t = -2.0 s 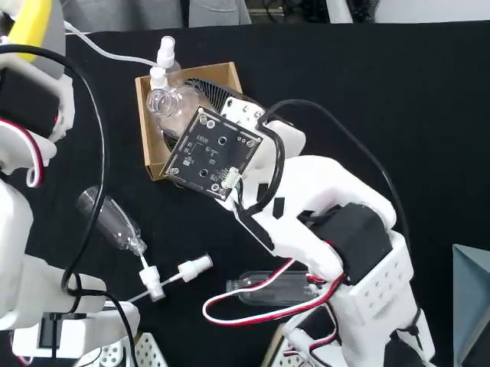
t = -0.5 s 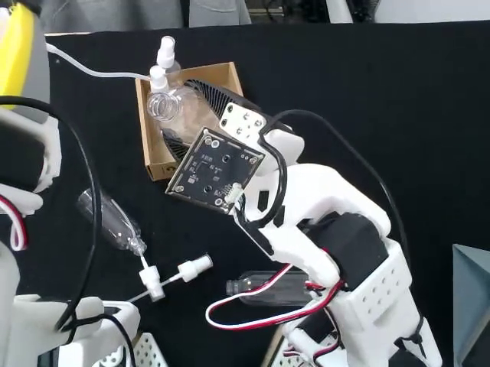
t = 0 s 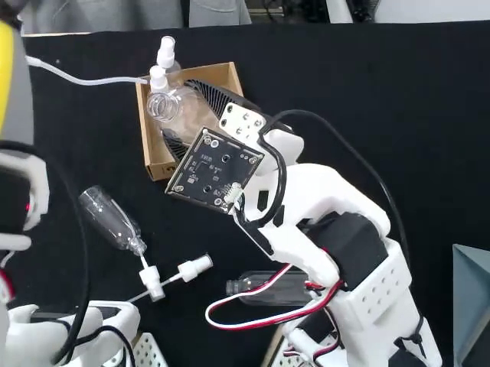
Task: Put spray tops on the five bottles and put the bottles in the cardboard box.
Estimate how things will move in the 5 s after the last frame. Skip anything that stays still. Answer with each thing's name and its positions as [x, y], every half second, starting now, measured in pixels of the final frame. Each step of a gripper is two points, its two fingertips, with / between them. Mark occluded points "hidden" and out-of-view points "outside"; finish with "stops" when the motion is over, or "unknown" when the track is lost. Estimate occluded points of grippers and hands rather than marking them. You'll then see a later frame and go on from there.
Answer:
white spray top with tube: [23, 57] [44, 58] [63, 41] [47, 58] [33, 72] [49, 55] [34, 71] [31, 74] [44, 63] [72, 46] [104, 41]
left gripper: [6, 20]/[0, 29] [46, 24]/[17, 32] [75, 14]/[40, 24] [46, 26]/[18, 35] [22, 36]/[0, 44] [52, 24]/[22, 35] [23, 36]/[6, 44] [19, 38]/[0, 46] [44, 31]/[15, 40] [86, 17]/[46, 33] [122, 17]/[81, 32]
right gripper: [162, 129]/[185, 82] [162, 129]/[185, 82] [162, 129]/[185, 82] [164, 123]/[188, 78] [166, 117]/[190, 76] [167, 121]/[192, 78] [165, 120]/[190, 77] [164, 120]/[189, 76] [164, 120]/[188, 76] [163, 118]/[189, 75] [162, 115]/[191, 73]

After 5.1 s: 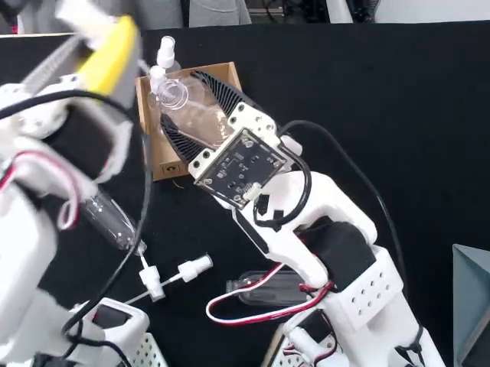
clear plastic bottle: [196, 112] [203, 109] [211, 98] [218, 87] [222, 80] [221, 79] [219, 79] [211, 78] stops
white spray top with tube: [111, 40] [150, 33] [166, 33] [182, 33] [192, 35] [192, 41] [193, 47] [183, 44] [186, 39] [191, 38] [194, 35]
left gripper: [130, 17]/[89, 32] [164, 11]/[124, 20] [180, 12]/[143, 19] [197, 13]/[162, 18] [204, 12]/[165, 16] [198, 7]/[144, 14] [191, 2]/[124, 12] [119, 0]/[61, 6] [73, 0]/[17, 8] [86, 19]/[30, 43] [97, 43]/[46, 76]
right gripper: [162, 115]/[191, 73] [166, 112]/[197, 71] [175, 103]/[207, 60] [183, 94]/[217, 49] [188, 88]/[223, 43] [187, 87]/[222, 42] [185, 86]/[222, 42] [180, 84]/[215, 44] [178, 80]/[218, 44] [180, 78]/[222, 43] [180, 75]/[223, 41]

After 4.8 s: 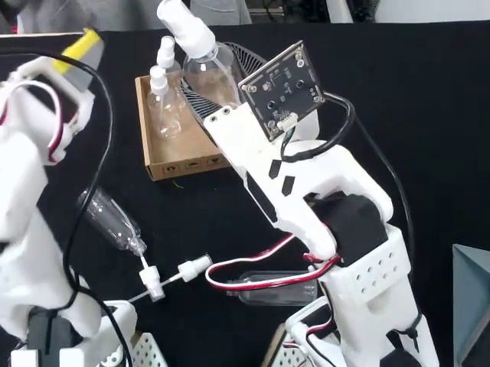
clear plastic bottle: [215, 79] [212, 75] [211, 73] [211, 73] [210, 79] [210, 94] [210, 110] [206, 109] [199, 104] [187, 103] [181, 113]
white spray top with tube: [194, 37] [193, 33] [191, 31] [191, 31] [192, 39] [192, 58] [193, 76] [198, 77] [197, 75] [188, 73] [180, 84]
left gripper: [93, 31]/[38, 64] [103, 63]/[58, 93] [113, 93]/[72, 122] [122, 115]/[79, 143] [126, 122]/[84, 149] [122, 123]/[81, 151] [118, 125]/[79, 154] [116, 125]/[77, 154] [106, 125]/[68, 156] [91, 125]/[55, 160] [90, 125]/[54, 160]
right gripper: [181, 77]/[224, 43] [179, 72]/[221, 38] [177, 70]/[219, 34] [177, 70]/[219, 34] [177, 76]/[219, 41] [179, 91]/[218, 58] [180, 106]/[217, 75] [178, 104]/[217, 77] [172, 98]/[213, 76] [162, 95]/[202, 78] [158, 104]/[193, 89]

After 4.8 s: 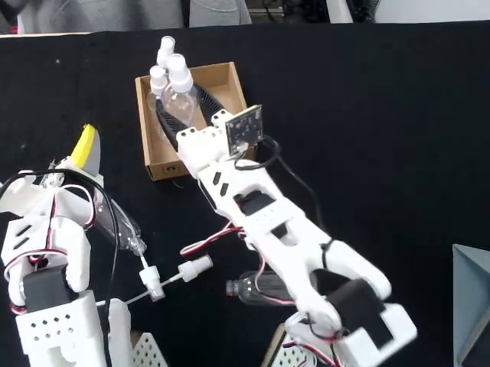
clear plastic bottle: [181, 109] [181, 119] [180, 127] [177, 132] [174, 133] [173, 133] [175, 133] [171, 135] stops
white spray top with tube: [181, 79] [179, 92] [176, 102] [170, 107] [165, 109] [164, 109] [168, 108] [161, 111] [158, 114] [164, 116] [163, 115]
right gripper: [158, 99]/[194, 84] [159, 111]/[191, 96] [159, 121]/[187, 106] [157, 127]/[183, 110] [155, 130]/[180, 112] [154, 131]/[179, 112] [155, 129]/[184, 109] [148, 133]/[181, 111] [143, 137]/[183, 113] [145, 139]/[190, 113] [148, 139]/[194, 112]

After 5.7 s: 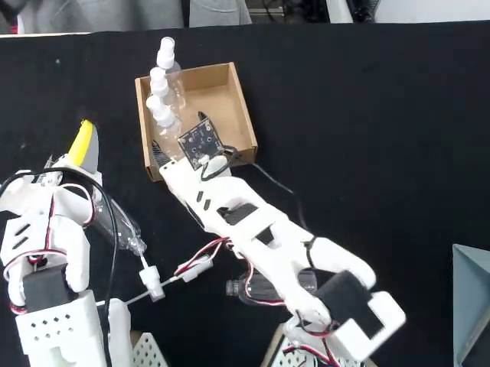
right gripper: [153, 140]/[200, 112] [159, 148]/[207, 113] [171, 144]/[224, 110] [176, 139]/[230, 103] [210, 119]/[272, 88] [249, 127]/[314, 104] [259, 149]/[323, 118] [266, 185]/[324, 136] [271, 222]/[317, 158] [274, 246]/[303, 180] [260, 279]/[280, 217]

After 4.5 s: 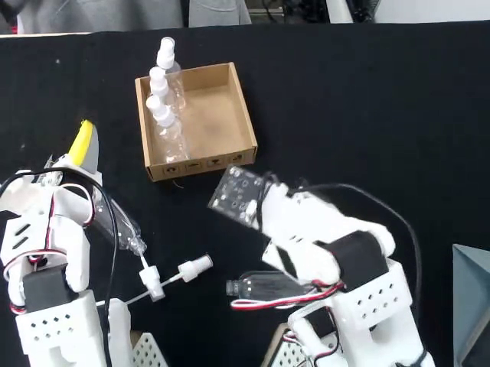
clear plastic bottle: [273, 288] [273, 288] [273, 288] [273, 288] [273, 288] hidden hidden hidden hidden hidden [254, 254]
right gripper: [274, 246]/[303, 180] [260, 279]/[280, 217] [258, 291]/[275, 233] [256, 303]/[270, 249] [257, 308]/[268, 258] [258, 308]/[267, 266] [257, 304]/[266, 267] [255, 300]/[266, 265] [251, 294]/[266, 262] [244, 279]/[262, 250] [242, 264]/[264, 238]

